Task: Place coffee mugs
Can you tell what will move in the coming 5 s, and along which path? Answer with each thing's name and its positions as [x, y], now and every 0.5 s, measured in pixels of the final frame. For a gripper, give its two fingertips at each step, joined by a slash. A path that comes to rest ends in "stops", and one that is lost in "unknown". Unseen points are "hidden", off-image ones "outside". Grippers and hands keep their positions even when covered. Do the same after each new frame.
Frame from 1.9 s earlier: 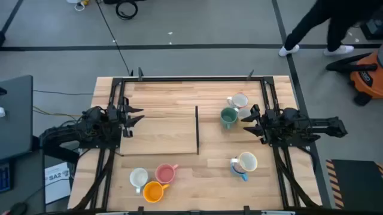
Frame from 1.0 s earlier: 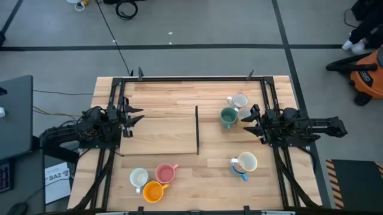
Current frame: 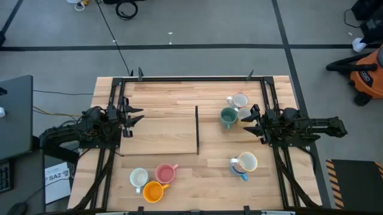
pale blue-white mug: [139, 179] [139, 179] [139, 179] [139, 179] [139, 179] [139, 179] [139, 178] [139, 177] [139, 176] [143, 167] [154, 146]
robot's left gripper: [143, 110]/[144, 115] [136, 105]/[137, 111] [153, 110]/[152, 116] [151, 144]/[150, 149] [145, 168]/[143, 174] [144, 166]/[143, 171] [144, 166]/[143, 172] [144, 168]/[143, 170] [143, 168]/[143, 169] [139, 163]/[138, 164] [146, 143]/[146, 144]

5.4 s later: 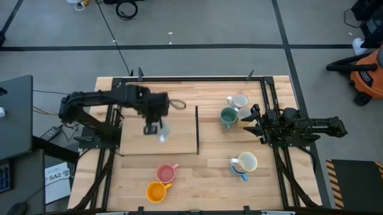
pale blue-white mug: [162, 130] [176, 122] [184, 120] [187, 118] stops
robot's left gripper: [159, 118]/[159, 119] [173, 112]/[173, 113] [183, 110]/[183, 111] [183, 111]/[183, 112] [183, 110]/[183, 111] [183, 110]/[184, 111] [183, 109]/[184, 112] [182, 108]/[184, 113] [180, 104]/[182, 109] [179, 109]/[180, 115] [173, 113]/[174, 120]
robot's right gripper: [243, 127]/[240, 120] [243, 127]/[240, 120] [243, 127]/[240, 120] [243, 127]/[240, 120] [243, 127]/[240, 120] [243, 127]/[240, 120] [243, 127]/[240, 120] [243, 127]/[240, 120] [243, 125]/[240, 118] [244, 116]/[242, 109] [226, 118]/[227, 112]

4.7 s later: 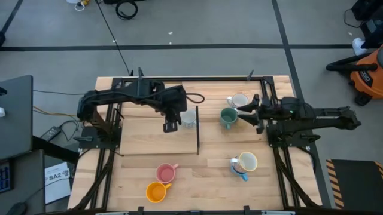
green mug: [229, 118] [229, 118] [229, 118] [229, 118] [229, 118] [229, 118] [226, 120] [224, 122] [217, 125] [196, 131] [174, 137]
robot's left gripper: [178, 113]/[179, 119] [169, 120]/[171, 126] [167, 125]/[168, 130] [168, 125]/[170, 130] [168, 125]/[170, 130] [168, 125]/[170, 130] [172, 124]/[174, 129] [181, 121]/[182, 126] [181, 120]/[182, 126] [169, 120]/[170, 126] [152, 117]/[153, 123]
robot's right gripper: [235, 115]/[235, 108] [222, 120]/[224, 114] [220, 122]/[222, 116] [220, 123]/[223, 117] [222, 123]/[224, 120] [222, 123]/[223, 122] [224, 126]/[225, 125] [225, 128]/[225, 127] [219, 129]/[219, 128] [192, 132]/[191, 131] [177, 146]/[177, 145]

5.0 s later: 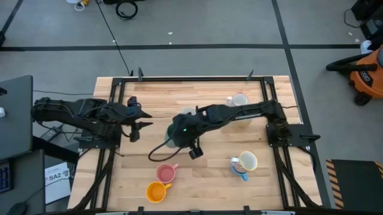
green mug: [174, 137] [178, 138] [182, 138] [183, 138] [181, 137] [178, 138] [177, 138] [179, 137] stops
robot's right gripper: [177, 146]/[177, 145] [182, 148]/[181, 147] [186, 148]/[185, 147] [186, 147]/[186, 146] [183, 147]/[182, 146] [176, 147]/[176, 146] [178, 147]/[178, 146] [181, 147]/[180, 145] [182, 147]/[181, 145] [182, 147]/[180, 142] [180, 145]/[177, 140]

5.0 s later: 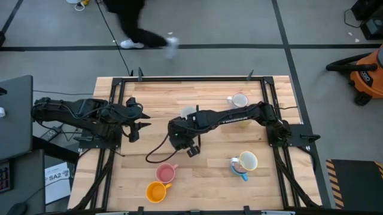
green mug: [180, 135] [180, 135] [180, 135] [185, 135] [188, 135] stops
robot's left gripper: [150, 118]/[151, 124] [154, 121]/[155, 127] [163, 126]/[164, 132] [173, 130]/[174, 135] [175, 131]/[176, 136] [172, 129]/[173, 135] stops
robot's right gripper: [180, 145]/[177, 140] [192, 137]/[189, 131] [207, 134]/[205, 127] [214, 131]/[213, 125] [215, 128]/[214, 122] [227, 102]/[228, 97] [240, 88]/[244, 84] [243, 100]/[246, 97] [243, 99]/[246, 97] [242, 100]/[246, 98] [239, 98]/[242, 96]

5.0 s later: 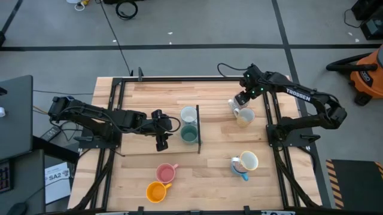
white mug with dark rim: [239, 102] [239, 102] [239, 102] [237, 100] [224, 85] [204, 78] [185, 84] [175, 93] [171, 106] [169, 113] [169, 116]
robot's left gripper: [171, 129]/[173, 134] [171, 129]/[173, 134] [172, 129]/[173, 134] [171, 129]/[172, 134] [173, 120]/[175, 126] [181, 97]/[184, 103] [174, 84]/[178, 90] [162, 88]/[165, 94] [150, 97]/[153, 102] [149, 110]/[151, 115] [151, 113]/[154, 119]
robot's right gripper: [239, 98]/[242, 96] [242, 97]/[246, 95] [244, 101]/[247, 99] [242, 94]/[242, 94] [233, 73]/[234, 73] [209, 71]/[210, 71] [187, 76]/[188, 75] [178, 86]/[178, 86] [173, 100]/[173, 99] [169, 107]/[169, 106] [168, 111]/[169, 110]

